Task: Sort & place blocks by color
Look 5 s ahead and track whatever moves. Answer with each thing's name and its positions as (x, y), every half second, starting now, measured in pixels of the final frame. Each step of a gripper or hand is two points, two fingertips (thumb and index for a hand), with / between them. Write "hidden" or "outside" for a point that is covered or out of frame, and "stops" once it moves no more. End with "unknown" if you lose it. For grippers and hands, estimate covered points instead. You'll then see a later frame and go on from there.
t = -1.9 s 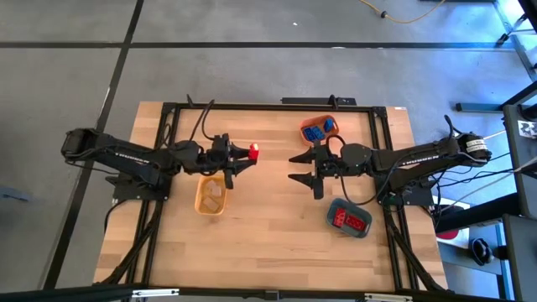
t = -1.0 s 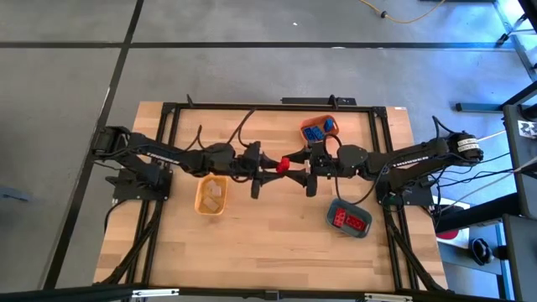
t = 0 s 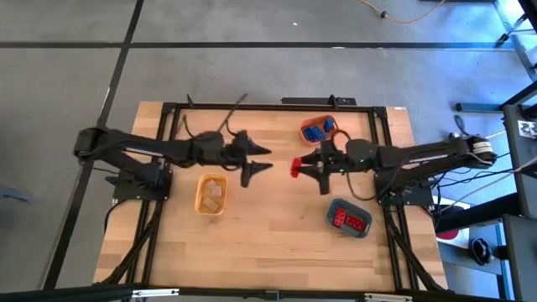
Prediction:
red block: (295, 167) (312, 162) (319, 160) (319, 161) (324, 178) (336, 205) (346, 218) (350, 219) stops
human hand: outside outside outside (86, 116)/(91, 126) (121, 99)/(123, 110) (179, 57)/(177, 68) outside outside outside outside outside
robot's left gripper: (274, 155)/(275, 167) (248, 144)/(249, 155) stops
robot's right gripper: (293, 169)/(294, 162) (319, 160)/(319, 154) (318, 160)/(319, 154) (318, 161)/(319, 155) (320, 171)/(319, 165) (345, 219)/(346, 214) (348, 225)/(351, 219) (346, 228)/(350, 218) (349, 231)/(352, 220) (308, 183)/(310, 173) (305, 167)/(305, 154)

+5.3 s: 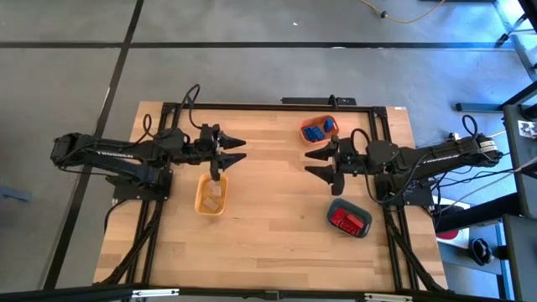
robot's left gripper: (246, 143)/(246, 154) (246, 143)/(246, 154) (246, 143)/(246, 154) (246, 142)/(246, 153) (246, 142)/(246, 153) (243, 140)/(244, 152) (236, 140)/(237, 152) (219, 155)/(219, 155) (213, 165)/(213, 165) (214, 174)/(214, 174) (214, 171)/(214, 171)
robot's right gripper: (305, 168)/(305, 155) (305, 168)/(305, 155) (309, 145)/(316, 139) (326, 127)/(337, 124) (322, 126)/(333, 123) (307, 135)/(311, 127) (304, 166)/(301, 153) (302, 163)/(301, 152) (302, 163)/(301, 152) (302, 164)/(301, 154) (334, 173)/(333, 166)

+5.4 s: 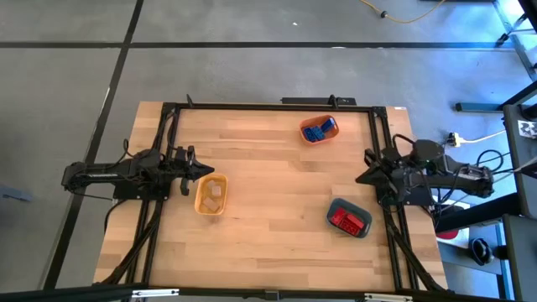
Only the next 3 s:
robot's right gripper: (355, 182)/(355, 182) (355, 189)/(355, 189) (338, 182)/(338, 182) (336, 178)/(336, 177) stops

